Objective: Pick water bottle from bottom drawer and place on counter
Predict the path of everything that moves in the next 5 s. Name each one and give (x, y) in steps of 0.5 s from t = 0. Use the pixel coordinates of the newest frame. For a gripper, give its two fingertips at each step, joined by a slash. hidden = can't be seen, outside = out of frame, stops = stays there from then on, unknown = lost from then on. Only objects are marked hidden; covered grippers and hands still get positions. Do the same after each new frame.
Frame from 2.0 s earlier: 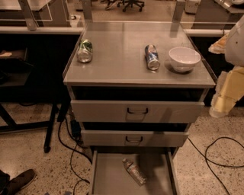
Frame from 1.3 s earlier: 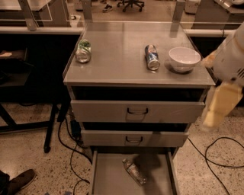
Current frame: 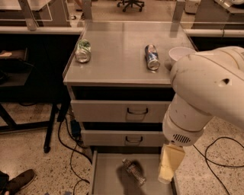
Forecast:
robot gripper with yellow fingers: (164, 181)/(168, 123) (158, 193)/(166, 147) (156, 193)/(165, 155) (157, 193)/(166, 158) (160, 193)/(173, 165) (162, 193)/(177, 171) (161, 193)/(177, 174) (158, 193)/(175, 179) (154, 193)/(172, 179) (150, 189)/(168, 178) (146, 186)/(164, 176)

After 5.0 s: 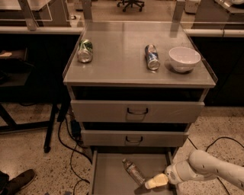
robot gripper with yellow fingers: (146, 186)/(164, 176) (143, 188)/(162, 177) (141, 187)/(159, 177) (138, 184)/(157, 176) (132, 178)/(150, 174) (130, 178)/(148, 174) (127, 177)/(145, 174) (125, 176)/(141, 173) (125, 176)/(140, 173) (124, 176)/(140, 174) (124, 177)/(139, 175)

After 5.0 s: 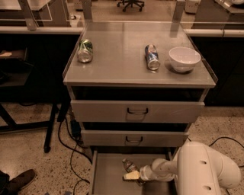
clear plastic water bottle: (135, 173) (135, 173) (134, 173) (134, 172) (134, 172) (134, 172) (135, 172) (144, 178) (149, 179) (151, 177) (152, 177)
robot gripper with yellow fingers: (124, 177)/(139, 175) (125, 177)/(139, 175) (129, 176)/(138, 175) (130, 177)/(138, 176) (131, 177)/(138, 176) (131, 176)/(138, 176) (132, 176)/(139, 176) (141, 182)/(148, 181) (145, 183)/(153, 182) (147, 182)/(155, 181) (148, 182)/(156, 181)

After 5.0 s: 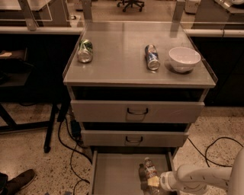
clear plastic water bottle: (152, 177) (153, 175) (154, 169) (156, 167) (156, 168) (156, 163) (155, 156) (154, 151) (153, 136) (153, 127) (154, 118)
robot gripper with yellow fingers: (148, 182)/(156, 181) (149, 180)/(157, 179) (149, 176)/(157, 175) (151, 174)/(159, 174) (151, 175)/(159, 174) (151, 171)/(159, 170) (149, 165)/(158, 165) (149, 160)/(158, 160) (147, 146)/(157, 146) (147, 137)/(157, 137) (148, 128)/(157, 128)

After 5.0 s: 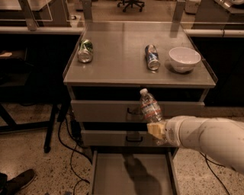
clear plastic water bottle: (154, 118) (153, 92) (154, 82) (151, 68) (143, 41) (133, 37) (129, 35) (120, 33) (114, 35) (112, 41) (115, 46)
robot gripper with yellow fingers: (148, 128)/(157, 128) (148, 103)/(158, 103) (148, 92)/(159, 92) (145, 78)/(156, 78) (138, 51)/(150, 51) (128, 45)/(140, 46) (125, 42)/(136, 44) (115, 39)/(126, 41) (110, 40)/(121, 42) (108, 45)/(119, 47) (111, 50)/(121, 51)

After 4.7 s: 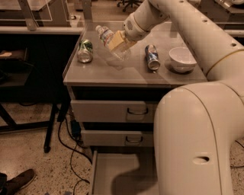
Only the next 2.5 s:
clear plastic water bottle: (114, 43) (116, 47) (117, 50) (117, 53) stops
robot gripper with yellow fingers: (109, 48)/(120, 49) (111, 51)/(122, 52) (112, 54)/(123, 55) (112, 55)/(123, 56) stops

